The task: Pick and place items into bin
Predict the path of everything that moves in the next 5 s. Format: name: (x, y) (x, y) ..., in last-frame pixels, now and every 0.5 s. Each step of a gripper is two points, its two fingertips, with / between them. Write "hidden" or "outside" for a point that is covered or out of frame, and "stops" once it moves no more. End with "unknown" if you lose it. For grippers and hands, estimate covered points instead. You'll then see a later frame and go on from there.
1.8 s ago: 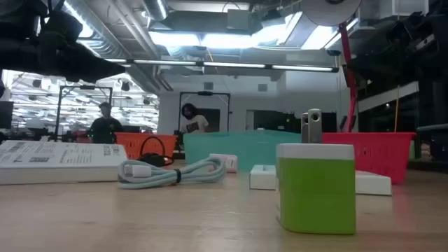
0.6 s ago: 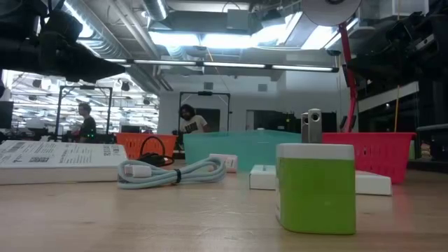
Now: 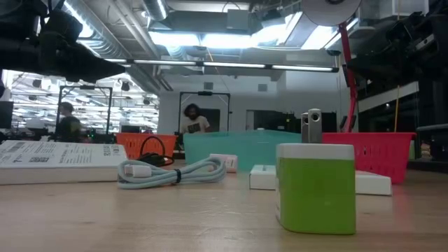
robot's left gripper: (124, 71)/(124, 71) (124, 71)/(124, 71) (124, 71)/(124, 71) (124, 71)/(124, 71) (124, 71)/(124, 71) (124, 71)/(124, 71) (124, 67)/(124, 67) (123, 65)/(123, 65) (122, 57)/(122, 57) (130, 61)/(130, 61) (139, 60)/(139, 60)
robot's right gripper: (346, 65)/(346, 65) (346, 65)/(346, 65) (346, 65)/(346, 65) (346, 65)/(346, 65) (346, 65)/(346, 65) (346, 65)/(346, 65) (346, 65)/(346, 65) (346, 63)/(346, 63) (346, 56)/(346, 56) (341, 30)/(341, 30) (353, 35)/(353, 35)

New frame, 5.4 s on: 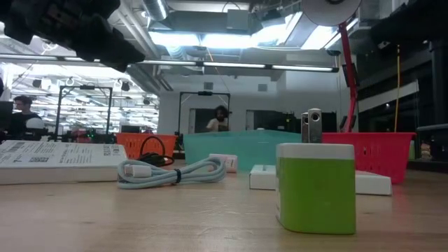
robot's left gripper: (143, 58)/(143, 58) (150, 50)/(150, 50) (153, 44)/(153, 44) (154, 46)/(154, 46) (155, 47)/(155, 47) (155, 47)/(155, 47) (155, 46)/(155, 46) stops
robot's right gripper: (373, 33)/(373, 33) (403, 52)/(403, 52) outside outside outside outside outside outside outside outside outside

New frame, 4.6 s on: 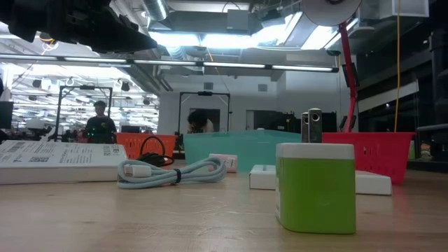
pink utility knife: hidden hidden (409, 21) (381, 30) (353, 39) (326, 43) (300, 43) (278, 47) (264, 68) (253, 91) (247, 107)
robot's left gripper: (156, 45)/(156, 45) (156, 42)/(156, 42) (157, 40)/(157, 40) (157, 40)/(157, 40) (157, 40)/(157, 40) (157, 40)/(157, 40) (155, 44)/(155, 44) (155, 45)/(155, 45) (149, 62)/(149, 62) (150, 63)/(150, 63) (150, 67)/(150, 67)
robot's right gripper: outside outside (406, 21)/(406, 21) (371, 27)/(371, 27) (343, 20)/(343, 20) (313, 40)/(313, 40) (307, 44)/(307, 44) (268, 47)/(268, 47) (261, 66)/(261, 66) (248, 89)/(248, 89) (245, 108)/(245, 108)

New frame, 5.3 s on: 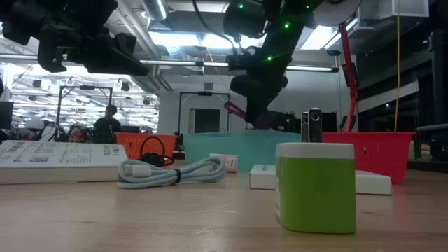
robot's left gripper: (146, 73)/(146, 73) (146, 74)/(146, 74) (146, 74)/(146, 74) (146, 74)/(146, 74) (139, 80)/(139, 80) (132, 76)/(132, 76) (136, 82)/(126, 78) (140, 84)/(123, 76) (100, 96)/(83, 78) (70, 117)/(58, 97) (55, 144)/(43, 120)
robot's right gripper: (248, 120)/(248, 120) (249, 126)/(250, 125) (249, 126)/(251, 125) (247, 121)/(251, 118) (240, 97)/(240, 97) (251, 69)/(251, 69) (254, 78)/(254, 78) stops

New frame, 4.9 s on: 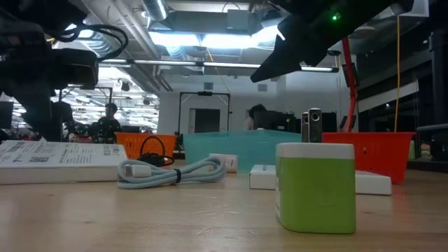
white box with barcodes: (57, 162) (57, 162) (57, 162) (57, 162) (57, 162) (52, 155) (62, 111) (124, 83) (163, 71) (162, 77) (148, 97)
robot's left gripper: (57, 143)/(45, 123) (47, 157)/(37, 134) (39, 163)/(28, 138) (32, 171)/(15, 144) (33, 171)/(17, 150) (18, 150)/(14, 145) (36, 110)/(33, 105) (98, 87)/(97, 84) (148, 72)/(148, 70) (147, 74)/(148, 72) (132, 98)/(134, 96)

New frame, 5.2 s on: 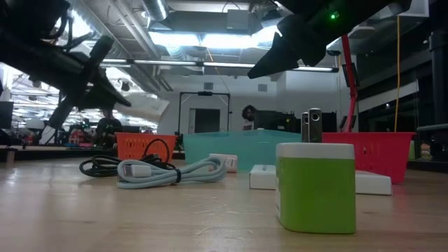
white box with barcodes: (141, 108) (136, 122) (134, 133) (134, 133) (134, 134) (138, 136) (146, 140) hidden hidden hidden hidden
orange plastic basket: (146, 148) (146, 148) (145, 148) (144, 148) (143, 148) (148, 148) (157, 148) stops
robot's left gripper: (126, 109)/(128, 107) (121, 124)/(123, 122) (122, 128)/(128, 121) (129, 118)/(136, 109) (132, 111)/(137, 105) (123, 124)/(128, 117) (131, 113)/(135, 107) (140, 95)/(141, 90) (150, 72)/(149, 70) (144, 86)/(139, 82) (154, 99)/(150, 98)
robot's right gripper: (250, 75)/(250, 75) (250, 75)/(250, 75) (250, 76)/(250, 76) (251, 76)/(251, 76) (251, 77)/(251, 77) (251, 77)/(251, 77) (251, 77)/(251, 77) (249, 75)/(249, 75) (245, 63)/(245, 63) (250, 67)/(250, 67) (248, 74)/(248, 74)

